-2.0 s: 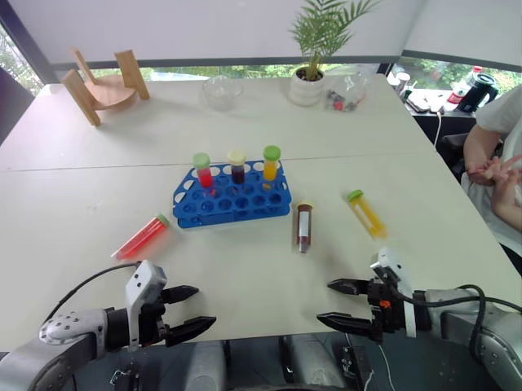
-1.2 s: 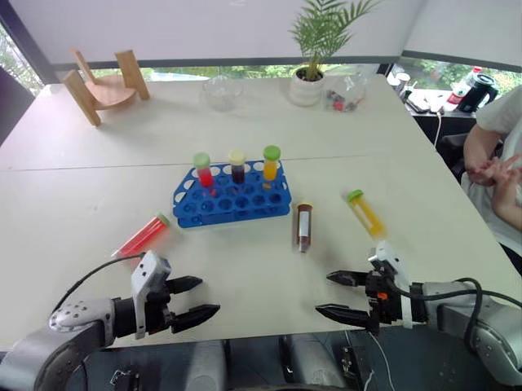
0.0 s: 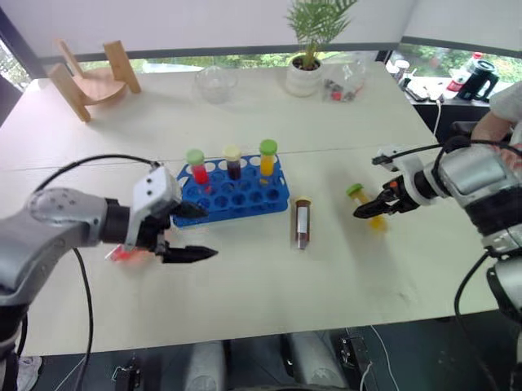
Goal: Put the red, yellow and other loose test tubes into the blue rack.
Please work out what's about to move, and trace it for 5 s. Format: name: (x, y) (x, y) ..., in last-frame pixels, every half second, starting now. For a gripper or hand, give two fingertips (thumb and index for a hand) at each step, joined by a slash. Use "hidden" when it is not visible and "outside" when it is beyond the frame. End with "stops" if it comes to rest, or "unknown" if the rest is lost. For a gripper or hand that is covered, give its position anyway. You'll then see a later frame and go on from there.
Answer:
yellow test tube with green cap: (367, 208) (365, 198) (317, 181) (287, 173) (274, 172) (272, 178) (272, 186) stops
brown test tube with cream cap: (303, 224) (297, 222) (301, 224) (301, 225) (302, 224) (302, 224) (301, 224) (299, 223) (297, 222) (305, 227) (268, 209)
smartphone: (418, 91) (406, 96) (413, 98) (414, 99) (416, 99) (416, 99) (415, 99) (414, 99) hidden (515, 96) (519, 90)
left gripper: (209, 213)/(219, 253) (209, 224)/(223, 258) (206, 226)/(227, 254) (206, 223)/(230, 249) (206, 226)/(231, 252) (204, 227)/(228, 250) (202, 225)/(224, 251) (205, 220)/(224, 251) (219, 213)/(238, 244) (221, 214)/(241, 244) (193, 210)/(213, 236)
right gripper: (365, 206)/(353, 214) (360, 194)/(352, 200) (321, 174)/(305, 177) (295, 164)/(277, 166) (282, 162)/(263, 165) (280, 167)/(262, 172) (301, 173)/(275, 191) (318, 184)/(298, 207) (292, 201)/(287, 213) (307, 220)/(298, 230) (278, 206)/(268, 223)
human hand on the left: outside (471, 138)/(481, 150) (478, 135)/(476, 145) (480, 130)/(471, 141) (473, 141)/(466, 152) (430, 88)/(418, 95) (428, 96)/(417, 102) (453, 91)/(443, 99) (499, 79)/(490, 87) (515, 99)/(506, 103) (510, 99)/(499, 105)
human hand on the right: outside (502, 134)/(483, 138) (500, 138)/(484, 138) (498, 134)/(486, 137) (501, 151)/(480, 149) (480, 155)/(466, 154) (475, 152)/(461, 152) (486, 136)/(473, 136) (514, 100)/(502, 103) (520, 109)/(511, 112) (519, 105)/(509, 108)

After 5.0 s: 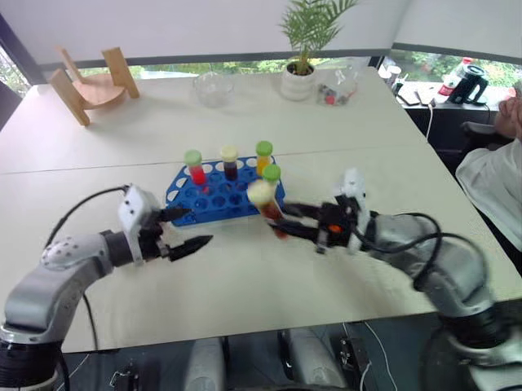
yellow test tube with green cap: (270, 187) (272, 187) (271, 187) (270, 187) (270, 187) (269, 186) (272, 186) (271, 186) (275, 186) (278, 186) (281, 185)
brown test tube with cream cap: (268, 209) (250, 173) (237, 178) (230, 178) (231, 180) (230, 187) (236, 191) (236, 191) (239, 191) (242, 190) (245, 189)
red test tube with green cap: hidden (135, 237) (134, 237) (134, 237) (134, 237) (133, 238) (135, 237) (135, 237) (137, 236) (152, 224) (184, 200)
left gripper: (193, 210)/(213, 236) (185, 217)/(209, 239) (185, 222)/(210, 244) (185, 225)/(211, 248) (184, 230)/(210, 252) (179, 231)/(205, 253) (154, 226)/(180, 248) (107, 201)/(126, 230) (141, 218)/(154, 237) (158, 209)/(169, 221) (182, 184)/(197, 194)
right gripper: (278, 206)/(268, 223) (259, 167)/(242, 175) (245, 171)/(229, 179) (238, 170)/(222, 178) (239, 173)/(222, 180) (239, 175)/(220, 186) (252, 162)/(220, 193) (263, 228)/(263, 277) (269, 228)/(270, 276) (279, 215)/(273, 258) (294, 201)/(285, 237)
human hand on the left: (510, 99)/(499, 105) (511, 100)/(499, 107) (508, 99)/(497, 106) (508, 99)/(497, 106) (508, 97)/(497, 105) (507, 96)/(496, 105) (512, 98)/(501, 107) (514, 99)/(503, 107) (518, 103)/(508, 110) (519, 111)/(510, 117) (516, 125)/(507, 127)
human hand on the right: (519, 105)/(509, 108) (519, 108)/(511, 111) (518, 108)/(508, 112) (517, 107)/(508, 111) (517, 105)/(507, 110) (516, 105)/(509, 109) (520, 108)/(516, 114) (520, 114)/(516, 119) outside outside outside

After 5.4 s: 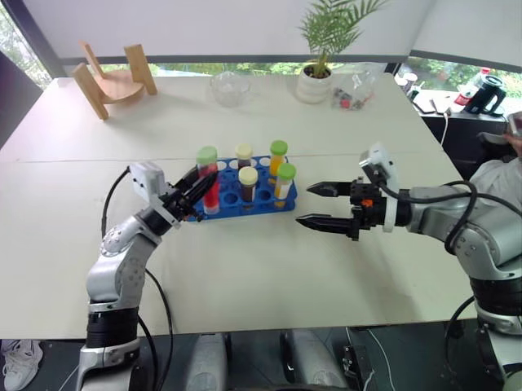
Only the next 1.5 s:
smartphone: (515, 125) (469, 115) (431, 108) (424, 107)
left gripper: (201, 165)/(219, 172) (201, 162)/(220, 166) (203, 161)/(224, 167) (204, 166)/(231, 181)
right gripper: (306, 189)/(295, 219) (302, 188)/(289, 216) (299, 188)/(285, 216) (297, 188)/(283, 215)
human hand on the left: (514, 137)/(505, 135) (476, 121)/(468, 113) (443, 114)/(431, 110) (433, 112)/(418, 109)

